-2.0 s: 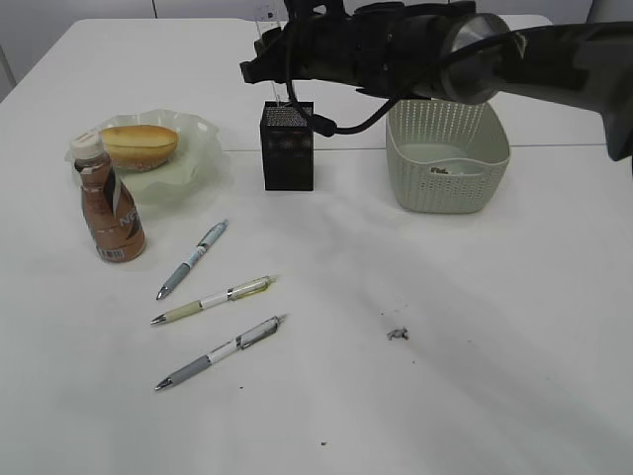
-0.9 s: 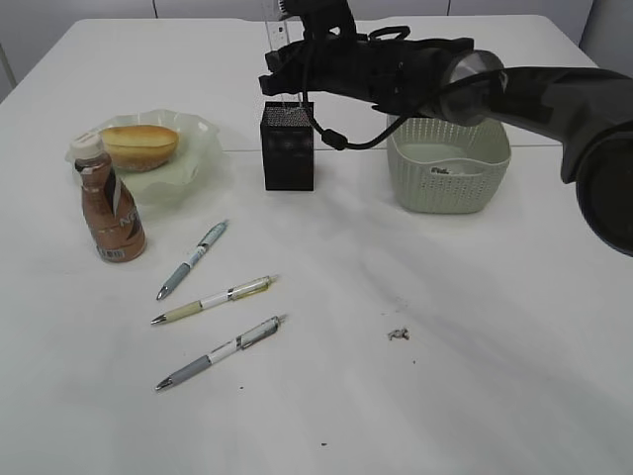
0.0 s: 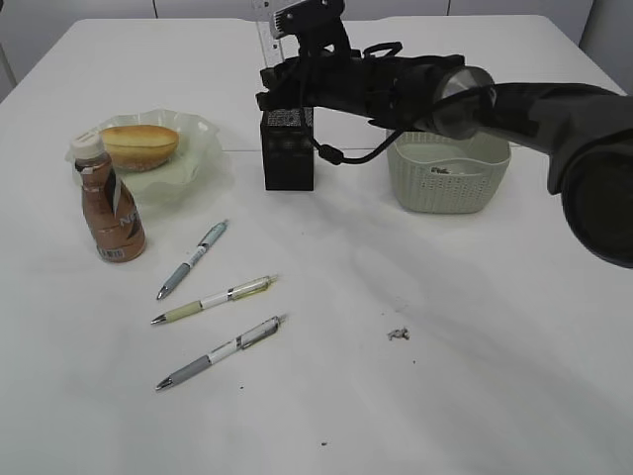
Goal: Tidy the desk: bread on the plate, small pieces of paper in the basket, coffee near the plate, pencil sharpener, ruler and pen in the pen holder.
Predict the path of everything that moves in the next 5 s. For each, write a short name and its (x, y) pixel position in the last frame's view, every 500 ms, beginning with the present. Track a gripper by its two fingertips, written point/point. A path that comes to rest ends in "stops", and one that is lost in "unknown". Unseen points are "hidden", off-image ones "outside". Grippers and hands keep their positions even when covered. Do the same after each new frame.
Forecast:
clear plastic ruler: (272, 55) (276, 105) (278, 131) stops
robot's left gripper: outside outside outside outside outside outside (16, 19)/(51, 19) (81, 26)/(113, 24) (138, 36)/(171, 36) (148, 39)/(182, 38) (179, 97)/(210, 98)
robot's right gripper: (264, 76)/(281, 68) (263, 80)/(285, 69) (261, 82)/(284, 67) (261, 76)/(278, 52) (282, 104)/(299, 79) (354, 119)/(362, 82) (397, 187)/(402, 142) (449, 248)/(455, 198) (563, 405)/(574, 350) (491, 457)/(525, 404) outside

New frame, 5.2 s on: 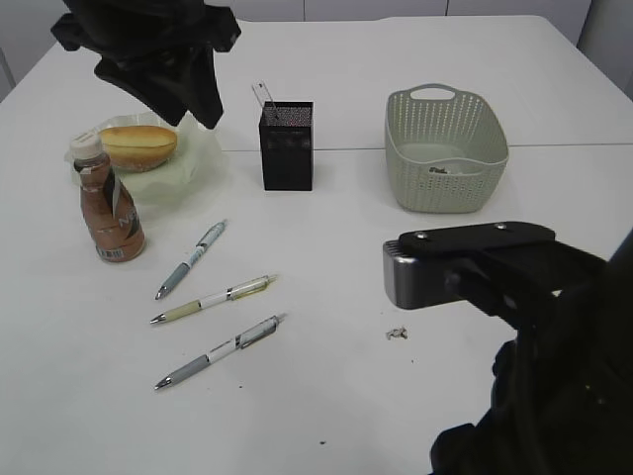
robot's left gripper: (187, 116)/(217, 118) (192, 150)/(218, 157) (202, 184)/(226, 193) (210, 220)/(230, 232) (211, 259)/(231, 272) (208, 280)/(225, 295) (206, 292)/(222, 308) (204, 291)/(219, 307) (203, 294)/(219, 310) (205, 299)/(220, 314) (211, 304)/(214, 307)

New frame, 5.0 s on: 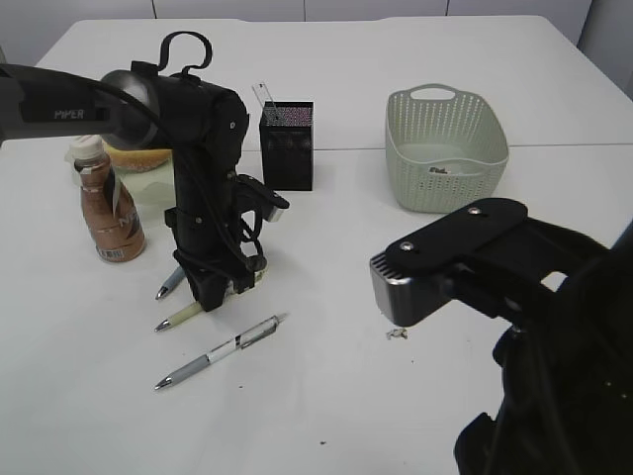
yellow-green pen: (212, 301) (213, 299) (220, 283) (228, 267) (251, 194) (278, 110) (298, 49) (302, 59) (292, 59) (284, 60) (285, 70)
robot's left gripper: (211, 304)/(214, 307) (213, 305)/(216, 308) (215, 306)/(219, 309) (231, 273)/(236, 275) (249, 205)/(254, 207) (278, 121)/(283, 122) (300, 49)/(306, 50) (300, 64)/(306, 65) (289, 52)/(295, 53) (289, 67)/(294, 67) (289, 72)/(295, 73)
robot's right gripper: outside outside/(536, 434) (513, 409)/(543, 357) (491, 384)/(521, 334) (476, 393)/(506, 345) (447, 368)/(477, 321) (446, 365)/(475, 318) (440, 376)/(471, 329) (432, 371)/(463, 325) (424, 367)/(456, 322) (423, 367)/(454, 321)

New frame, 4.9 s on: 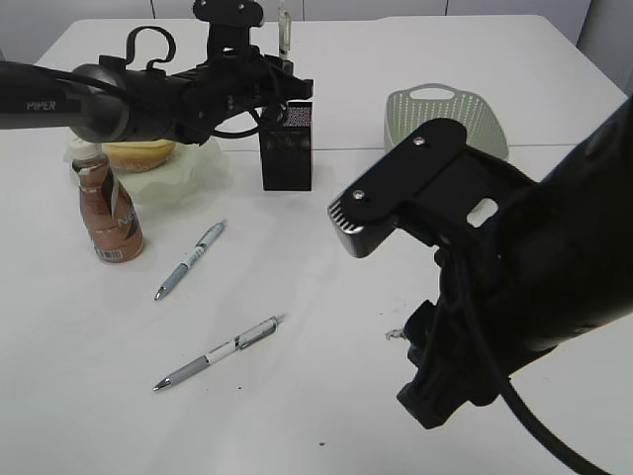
yellow-green pen: (284, 62) (287, 94) (290, 125) (291, 135) stops
robot's left gripper: (289, 69)/(295, 70) (288, 83)/(296, 84) (278, 83)/(305, 87) (264, 47)/(293, 53) (218, 75)/(248, 83) (189, 146)/(218, 155) (184, 199)/(211, 209) (173, 216)/(199, 225) (175, 227)/(200, 236) (181, 246)/(205, 255) (187, 257)/(210, 266)
robot's right gripper: (423, 367)/(454, 321) (413, 361)/(445, 317) (409, 360)/(441, 315) (407, 364)/(440, 319) (399, 379)/(434, 335) (400, 399)/(436, 355) (408, 419)/(445, 375) (435, 441)/(472, 395) (422, 437)/(461, 391) (424, 442)/(464, 396) (419, 453)/(460, 406)

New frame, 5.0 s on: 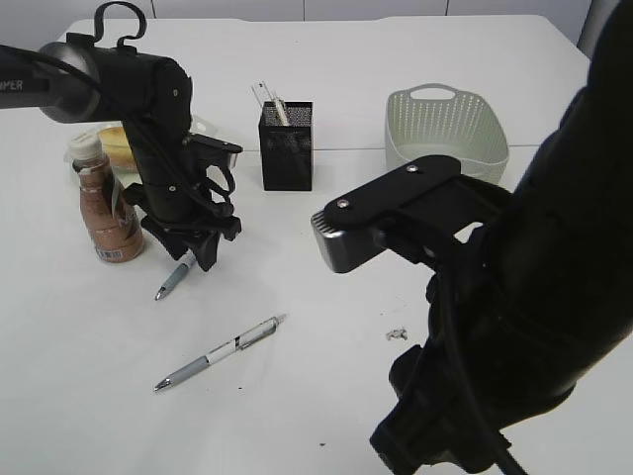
blue pen: (192, 260) (192, 260) (192, 260) (192, 260) (192, 262) (191, 264) (191, 266) (188, 268) (195, 253) (215, 204) (232, 144)
robot's left gripper: (187, 257)/(210, 266) (189, 260)/(211, 269) (180, 258)/(202, 266) (181, 258)/(201, 265) (185, 259)/(204, 266) (185, 266)/(204, 272) (192, 268)/(197, 270) (183, 276)/(188, 277) (185, 266)/(190, 267) (215, 210)/(220, 211) (225, 164)/(230, 165)
robot's right gripper: (419, 453)/(460, 406) (422, 456)/(462, 409) (427, 460)/(466, 411) (428, 461)/(467, 411) (428, 461)/(467, 411) (428, 461)/(467, 411) (428, 461)/(467, 411) (408, 438)/(449, 390) (400, 444)/(441, 397) (396, 444)/(438, 397) (397, 434)/(439, 388)

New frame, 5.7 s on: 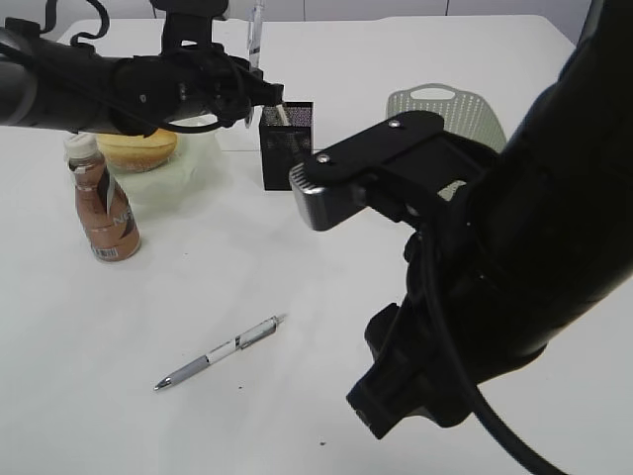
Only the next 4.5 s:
blue pen: (254, 61) (264, 66) (275, 70) (283, 73) (283, 71) (285, 80) (286, 83) (291, 100) (298, 126) (299, 131)
robot's left gripper: (257, 80)/(262, 81) (277, 62)/(282, 62) (288, 76)/(293, 76) (289, 90)/(294, 90) (289, 86)/(294, 86) (291, 96)/(296, 96) (291, 98)/(298, 98) (288, 105)/(303, 105) (285, 94)/(302, 94) (244, 85)/(263, 88)
robot's right gripper: (389, 406)/(429, 361) (383, 394)/(423, 350) (383, 393)/(423, 349) (380, 390)/(421, 346) (378, 387)/(418, 344) (376, 385)/(416, 342) (374, 384)/(414, 341) (366, 377)/(406, 335) stops

